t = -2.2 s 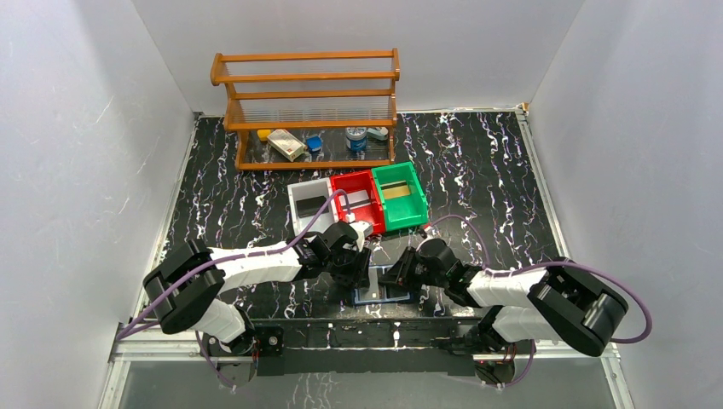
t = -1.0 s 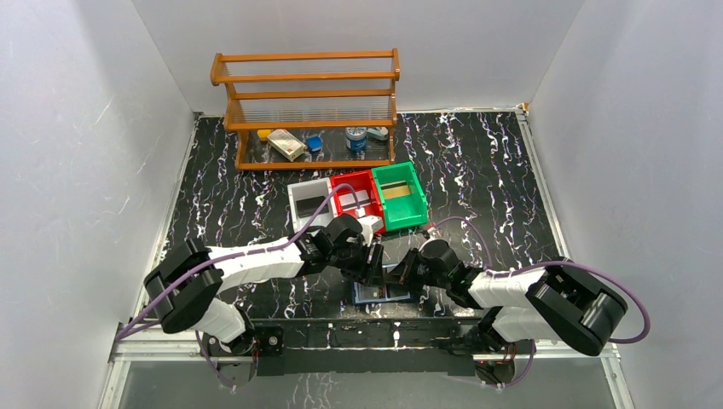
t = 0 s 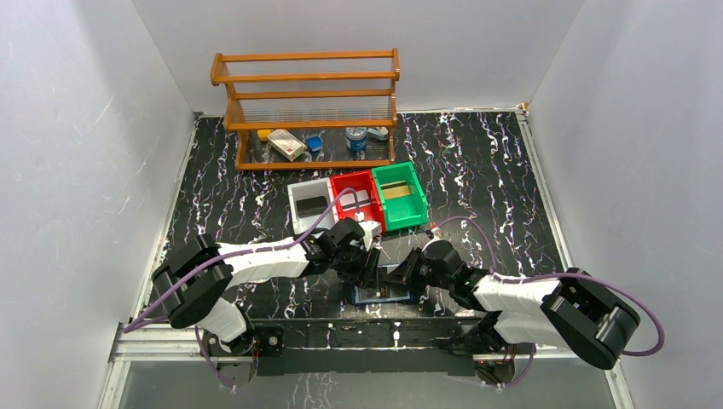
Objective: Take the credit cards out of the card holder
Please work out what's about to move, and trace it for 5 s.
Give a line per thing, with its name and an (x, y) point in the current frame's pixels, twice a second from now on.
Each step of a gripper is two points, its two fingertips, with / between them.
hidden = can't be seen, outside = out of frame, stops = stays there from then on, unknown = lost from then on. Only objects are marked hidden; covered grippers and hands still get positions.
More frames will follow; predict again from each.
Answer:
black credit card: (394, 284) (394, 284) (394, 284) (391, 283) (389, 280) (389, 275) (386, 271) (381, 266) (380, 263) stops
robot's left gripper: (363, 280)/(376, 286) (365, 282)/(373, 285) (366, 283)/(370, 285) (365, 283)/(369, 284) (365, 282)/(370, 285) (354, 268)/(375, 277) (359, 269)/(373, 269) (373, 268)/(378, 267) (377, 269)/(378, 269) (378, 265)/(379, 265) (378, 263)/(378, 263)
robot's right gripper: (385, 278)/(386, 278) (381, 277)/(384, 280) (379, 280)/(381, 281) (382, 279)/(382, 279) (396, 269)/(396, 269) (399, 269)/(399, 269) (391, 266)/(391, 266) (387, 261)/(387, 261) (387, 257)/(387, 257) stops

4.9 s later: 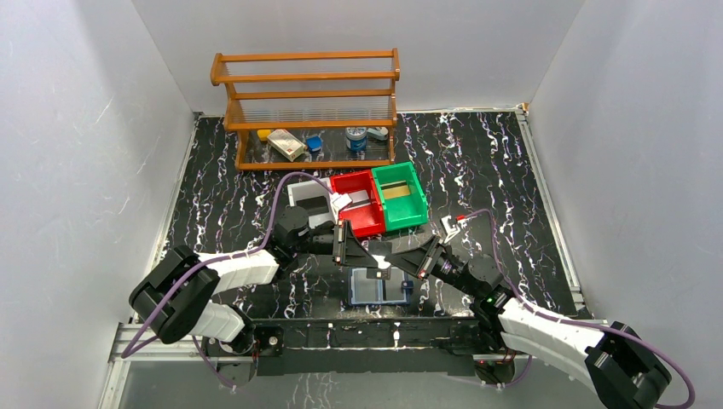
black credit card: (378, 260) (378, 260) (371, 245) (343, 226) (317, 221) hidden hidden hidden hidden hidden hidden
robot's left gripper: (378, 263)/(378, 263) (378, 263)/(378, 263) (369, 246)/(370, 246) (338, 227)/(339, 228) (316, 209)/(317, 210) (305, 201)/(306, 202) (304, 199)/(305, 201) (302, 198)/(303, 199) (302, 199)/(305, 205) (301, 198)/(307, 210) (297, 178)/(317, 201)
robot's right gripper: (386, 256)/(386, 256) (386, 255)/(387, 257) (388, 253)/(392, 259) (388, 256)/(395, 263) stops

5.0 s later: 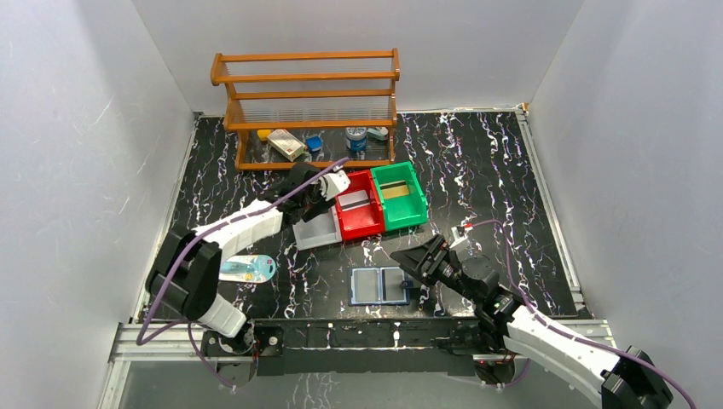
robot's left gripper: (299, 188)/(310, 205) (311, 181)/(338, 204) (326, 212)/(350, 224) (336, 224)/(356, 227) (339, 231)/(358, 232) (345, 234)/(361, 237) (368, 258)/(383, 265) (362, 248)/(380, 255) (362, 247)/(378, 253) (374, 262)/(387, 268) (382, 272)/(392, 275)
robot's right gripper: (392, 254)/(400, 264) (391, 262)/(402, 271) (377, 263)/(390, 268) (385, 273)/(400, 278) (388, 272)/(404, 277) (377, 274)/(394, 278) (391, 274)/(408, 278) (384, 272)/(400, 276) (386, 278)/(402, 283) (398, 281)/(411, 285) (402, 285)/(408, 287)

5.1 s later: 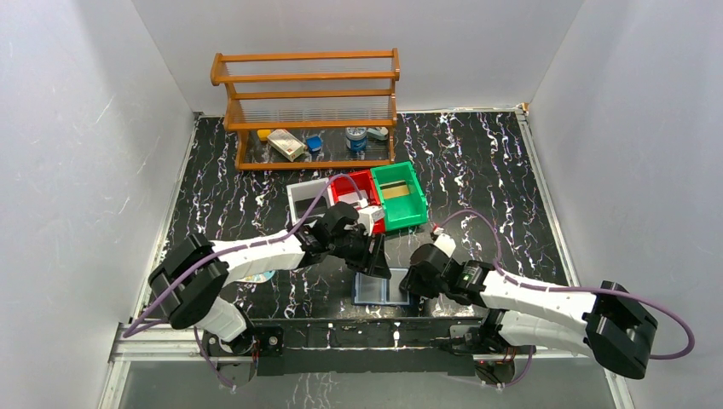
blue card holder: (382, 287) (375, 285) (371, 285) (369, 285) (367, 285) (367, 284) (372, 285) (378, 288) stops
robot's left gripper: (380, 272)/(391, 276) (380, 278)/(389, 279) (373, 281)/(382, 281) (375, 283)/(382, 282) (375, 282)/(380, 281) (374, 282)/(375, 281) (378, 284)/(379, 284) stops
robot's right gripper: (402, 284)/(409, 287) (396, 284)/(401, 286) (393, 284)/(397, 286) (393, 286)/(395, 286) (392, 287)/(393, 287) (390, 286)/(392, 287) (394, 285)/(401, 288) (398, 281)/(410, 286) (396, 278)/(404, 281) (394, 282)/(401, 285) (389, 281)/(395, 284)

